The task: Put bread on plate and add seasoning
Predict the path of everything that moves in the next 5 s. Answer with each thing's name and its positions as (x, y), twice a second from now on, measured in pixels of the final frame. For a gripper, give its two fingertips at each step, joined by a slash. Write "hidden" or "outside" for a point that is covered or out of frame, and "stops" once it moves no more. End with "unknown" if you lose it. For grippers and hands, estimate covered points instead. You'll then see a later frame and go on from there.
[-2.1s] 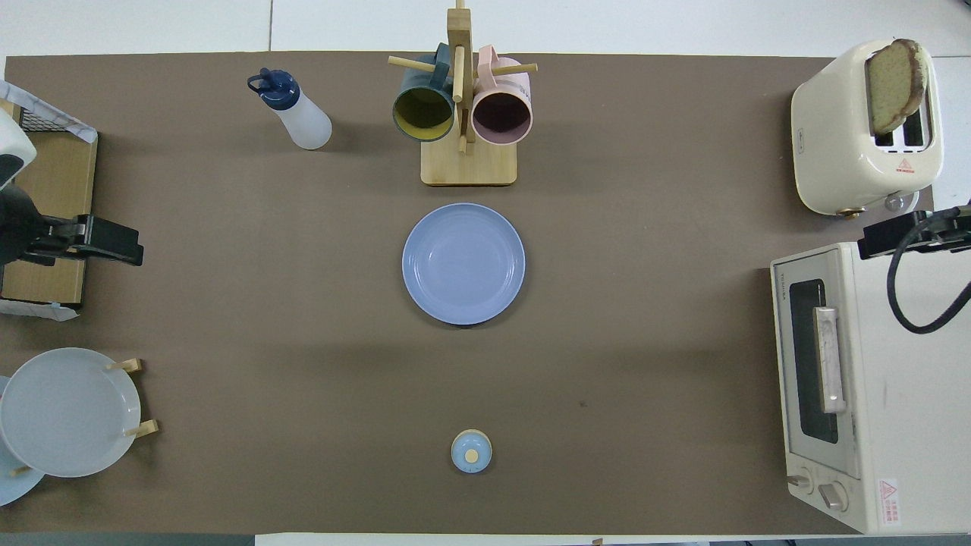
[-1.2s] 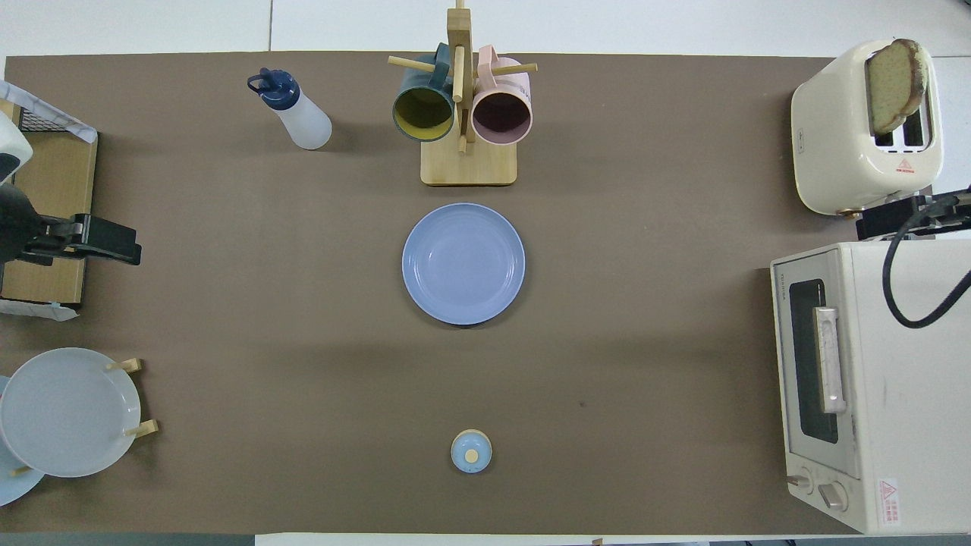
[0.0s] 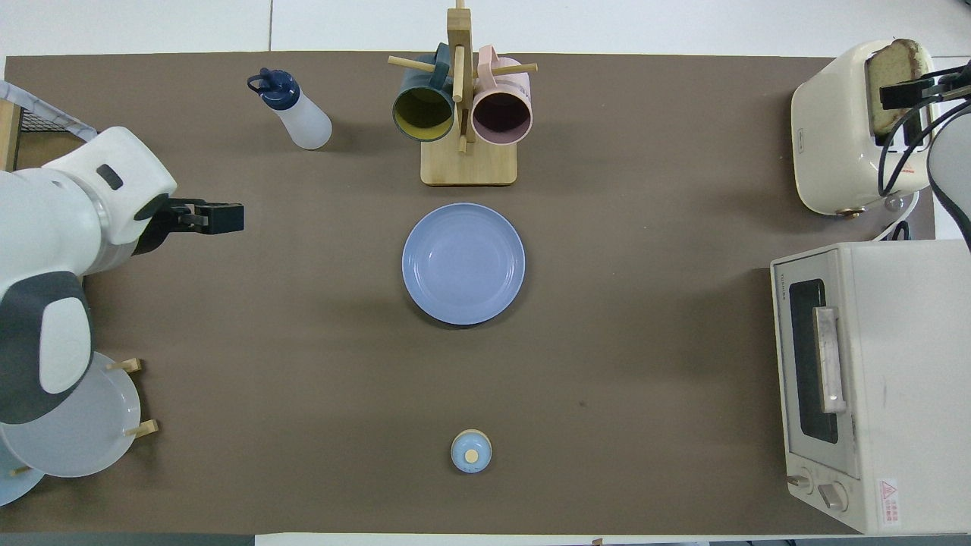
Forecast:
slice of bread: (894, 88) (894, 88) (892, 88) (897, 89) (781, 132) (575, 218) (449, 255) (430, 257) (436, 253) (441, 252) (452, 253)
robot's left gripper: (234, 208)/(162, 202) (300, 206)/(240, 201) (324, 193)/(271, 191) (334, 173)/(282, 174) (342, 151)/(290, 154) (334, 137)/(281, 140) (329, 118)/(276, 123) (331, 113)/(278, 117) (326, 110)/(274, 116) (321, 107)/(280, 112) (302, 98)/(273, 103)
robot's right gripper: (961, 72)/(887, 91) (929, 72)/(880, 86) (912, 75)/(906, 78) (922, 76)/(918, 79) (818, 104)/(813, 107) (577, 206)/(572, 207) (443, 264)/(439, 264) (434, 264)/(429, 264) (440, 254)/(436, 255) (445, 253)/(441, 254) (468, 252)/(463, 252)

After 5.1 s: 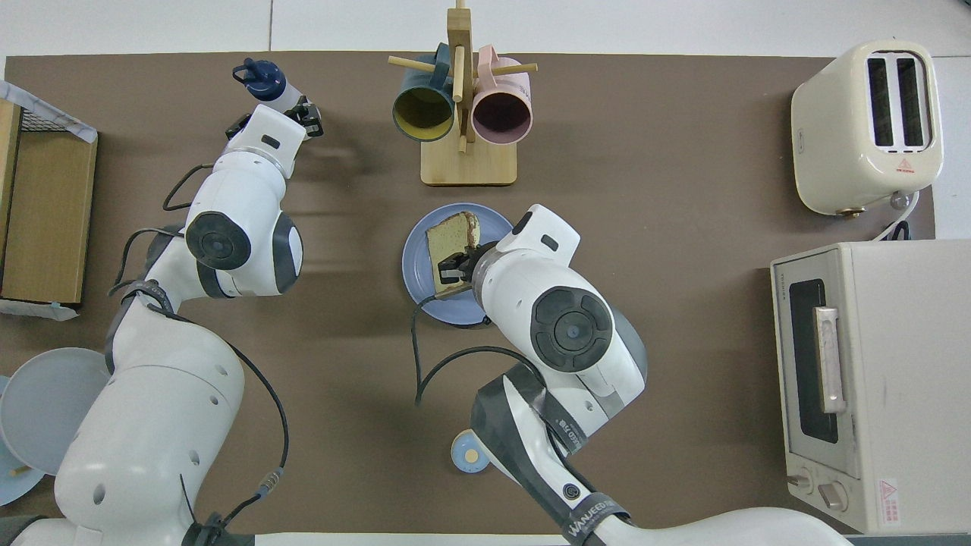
slice of bread: (454, 253) (470, 258) stops
seasoning bottle with blue cap: (282, 103) (273, 90) (251, 73) (253, 115) (259, 166) (287, 229) (322, 277) (320, 287) (319, 285) (313, 279) (306, 272)
robot's left gripper: (301, 98)/(273, 102) (291, 85)/(267, 89) (267, 82)/(239, 80) (265, 130)/(238, 116) (265, 187)/(245, 164) (291, 255)/(282, 225) (318, 302)/(313, 272) (315, 307)/(311, 277) (315, 308)/(310, 277) (311, 302)/(306, 271) (297, 290)/(292, 259)
robot's right gripper: (475, 250)/(468, 251) (515, 242)/(470, 249) (590, 218)/(530, 224) (744, 190)/(674, 197) (866, 231)/(784, 236) (901, 252)/(818, 252) (955, 253)/(871, 252) stops

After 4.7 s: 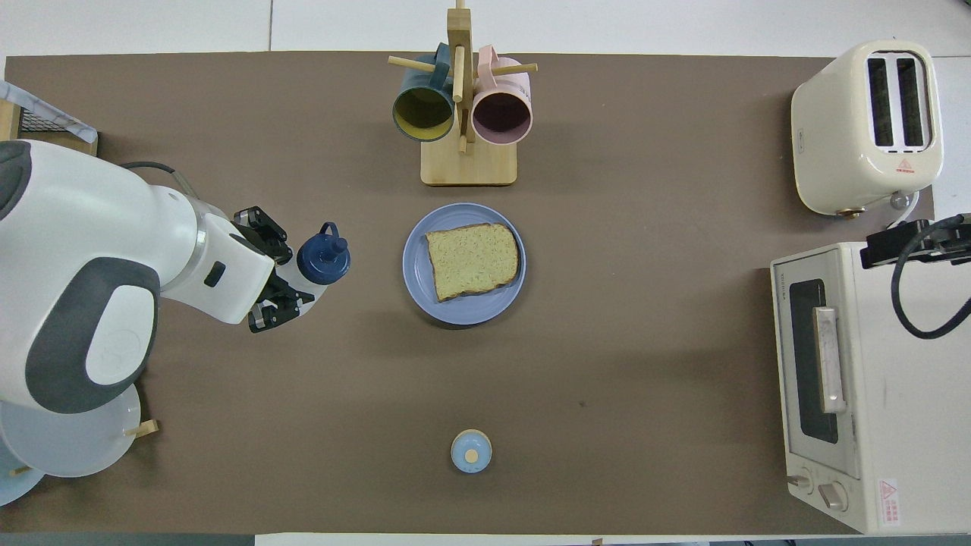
seasoning bottle with blue cap: (308, 273) (304, 270) (299, 267) (297, 265) (314, 276) (337, 295) (345, 305) stops
robot's left gripper: (305, 294)/(300, 264) (298, 290)/(292, 259) (297, 288)/(291, 258) (291, 282)/(285, 251) (309, 292)/(304, 261) (324, 319)/(320, 288) (336, 329)/(333, 298) stops
robot's right gripper: (951, 254)/(867, 258) (951, 254)/(867, 258) (951, 254)/(867, 258) (951, 254)/(867, 258) (812, 244)/(741, 257) (553, 278)/(472, 286) (434, 285)/(397, 286) (410, 288)/(380, 287) (401, 292)/(374, 292) (390, 291)/(385, 291) (389, 288)/(385, 288)

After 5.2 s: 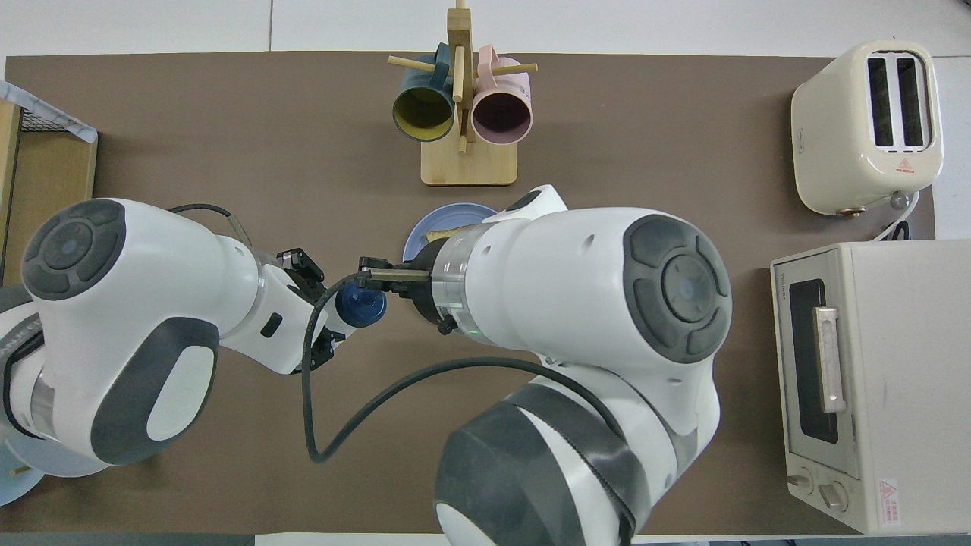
seasoning bottle with blue cap: (347, 309) (347, 306) (343, 299) (385, 279) hidden hidden (363, 243) (354, 243) (358, 250) (367, 258) (359, 235)
robot's left gripper: (336, 334)/(332, 302) (337, 336)/(334, 305) (325, 321)/(320, 289) (353, 297)/(347, 267) (361, 267)/(357, 238) (356, 254)/(355, 225) (349, 252)/(350, 224) (338, 254)/(340, 225) (322, 255)/(325, 225) (345, 263)/(351, 234) (346, 244)/(355, 216)
robot's right gripper: (393, 278)/(390, 277) (443, 252)/(425, 249) (784, 199)/(713, 198) (910, 244)/(829, 249) (925, 254)/(843, 259) (939, 250)/(856, 254) stops

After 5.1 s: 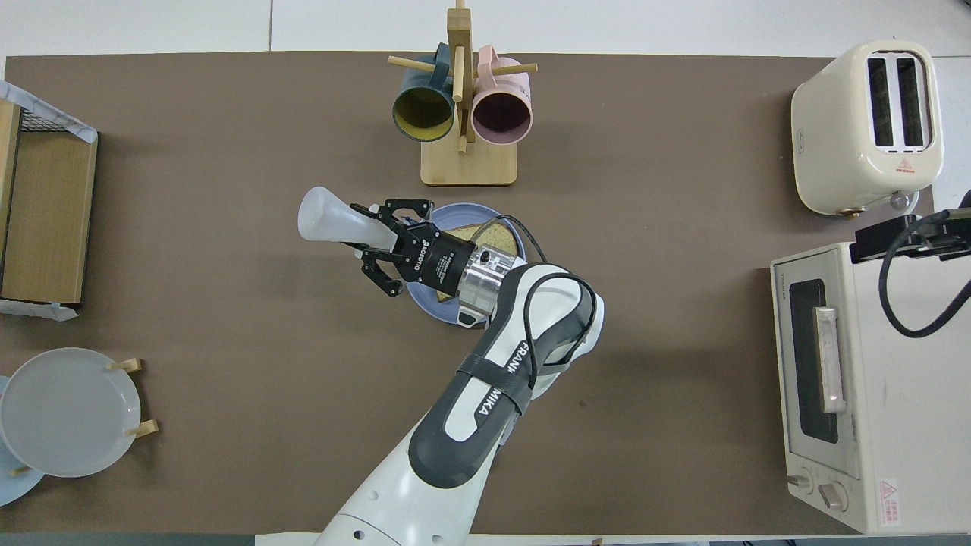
seasoning bottle with blue cap: (357, 231) (361, 223) (387, 233) (370, 219) (346, 202) (334, 193) hidden (275, 118) (263, 124) (294, 145) (314, 150)
robot's left gripper: (341, 234)/(350, 206) (347, 226)/(357, 199) (382, 242)/(394, 215) (350, 219)/(359, 192) (341, 212)/(348, 183) (305, 204)/(301, 172) (252, 167)/(232, 138) (273, 143)/(247, 124) (278, 137)/(251, 128) (310, 146)/(284, 145) (332, 151)/(307, 150)

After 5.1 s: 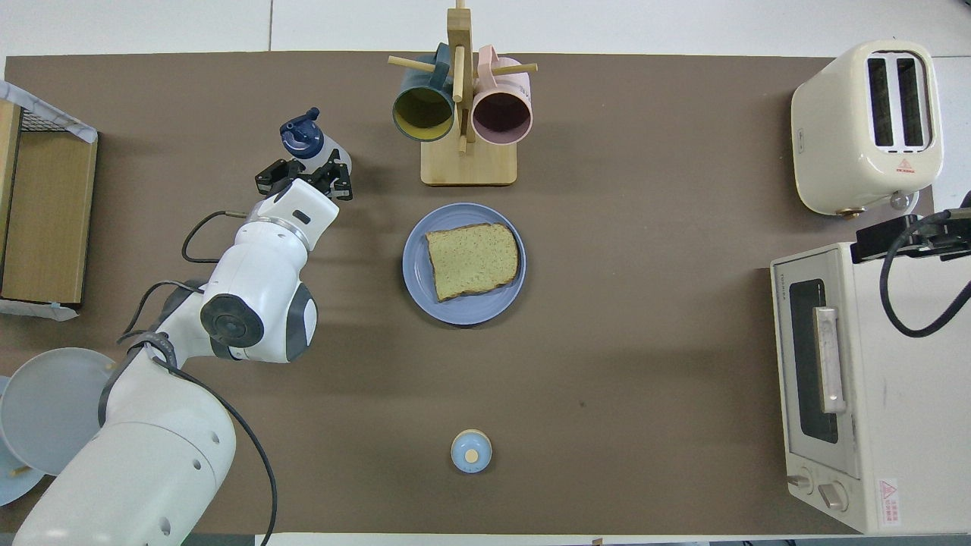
robot's left gripper: (334, 150)/(308, 149) (336, 145)/(311, 143) (343, 148)/(295, 145) (342, 151)/(288, 147) (336, 169)/(281, 166) (348, 195)/(291, 191) (339, 213)/(277, 207) (278, 227)/(202, 220) (176, 250)/(94, 254) (146, 255)/(58, 261) (151, 257)/(63, 262)

